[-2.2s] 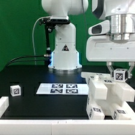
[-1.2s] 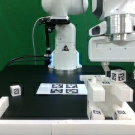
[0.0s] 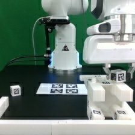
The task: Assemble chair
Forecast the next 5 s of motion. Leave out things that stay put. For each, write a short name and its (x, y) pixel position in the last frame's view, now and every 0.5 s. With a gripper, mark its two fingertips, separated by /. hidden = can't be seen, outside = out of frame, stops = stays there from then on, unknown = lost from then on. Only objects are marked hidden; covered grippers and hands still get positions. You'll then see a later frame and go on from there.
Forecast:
white tagged cube nut: (118, 76) (119, 76) (120, 76) (120, 76) (118, 77) (118, 77) (118, 77) (119, 76) (121, 76) (122, 77) (118, 76)
gripper: (113, 80)/(126, 79) (115, 79)/(125, 79) (115, 79)/(125, 80) (114, 79)/(124, 80) (108, 80)/(131, 81) (110, 78)/(134, 78) (112, 78)/(132, 77) (117, 78)/(127, 77) (116, 78)/(125, 78) (117, 78)/(128, 79) (112, 78)/(133, 79)

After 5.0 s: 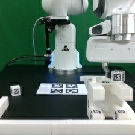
white tagged cube nut: (118, 76) (119, 77) (119, 77) (119, 77) (122, 77) (120, 78) (117, 77) (111, 74) (112, 73) (113, 73) (114, 73)
white toy chair: (107, 97) (107, 98) (107, 98) (107, 98) (108, 97) (108, 98) (106, 97) (102, 92) (103, 91) (102, 91) (101, 91)
gripper: (112, 78)/(133, 79) (110, 78)/(134, 79) (111, 78)/(133, 77) (109, 79)/(129, 78) (115, 79)/(129, 79) (113, 79)/(126, 80) (109, 79)/(129, 80) (105, 80)/(129, 81) (109, 80)/(125, 81) (111, 81)/(122, 81) (107, 82)/(120, 83)

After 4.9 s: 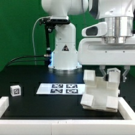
white tagged cube nut: (114, 73) (114, 73) (114, 74) (114, 74) (113, 74) (112, 74) (114, 76) (114, 77) (115, 77) stops
white toy chair: (101, 91) (101, 91) (101, 91) (100, 91) (100, 91) (100, 92) (101, 95) (101, 96) (102, 96) stops
gripper: (109, 81)/(119, 81) (96, 92)/(120, 95) (97, 81)/(122, 82) (100, 63)/(124, 64) (95, 68)/(119, 68) (93, 72)/(116, 73) (94, 83)/(118, 85) (97, 80)/(122, 82) (107, 74)/(131, 76) (106, 77)/(129, 76) (105, 78)/(128, 78)

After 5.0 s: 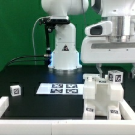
gripper: (105, 78)/(128, 78) (112, 78)/(122, 78) (113, 78)/(122, 79) (115, 78)/(122, 80) (116, 78)/(119, 80) (121, 78)/(120, 81) (122, 78)/(119, 83) (121, 78)/(119, 83) (115, 69)/(114, 72) (105, 69)/(107, 72) (86, 65)/(95, 65)

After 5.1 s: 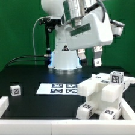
white tagged cube nut: (16, 91) (16, 91) (16, 91) (16, 91) (16, 91) (16, 91) (16, 91) (16, 91) (16, 91) (17, 91) (18, 90)
gripper: (84, 66)/(96, 66) (55, 74)/(73, 74) (49, 78)/(70, 77) (26, 85)/(48, 84) (25, 87)/(47, 86) (11, 90)/(31, 88) (9, 87)/(28, 85) (5, 83)/(25, 82) (4, 89)/(23, 89) (9, 90)/(27, 91) (14, 90)/(21, 91)

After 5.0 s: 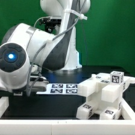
white tagged cube nut: (18, 90) (25, 82) (33, 84) (43, 91) (38, 91) (37, 93) (36, 94) stops
gripper: (14, 90)/(21, 91) (27, 81)/(34, 82) (24, 83)/(31, 83) (40, 92)/(48, 93) (31, 92)/(39, 94) (29, 94)/(39, 95) (25, 93)/(43, 96) (27, 90)/(46, 92) (22, 92)/(42, 93) (21, 93)/(41, 94) (25, 90)/(43, 91)

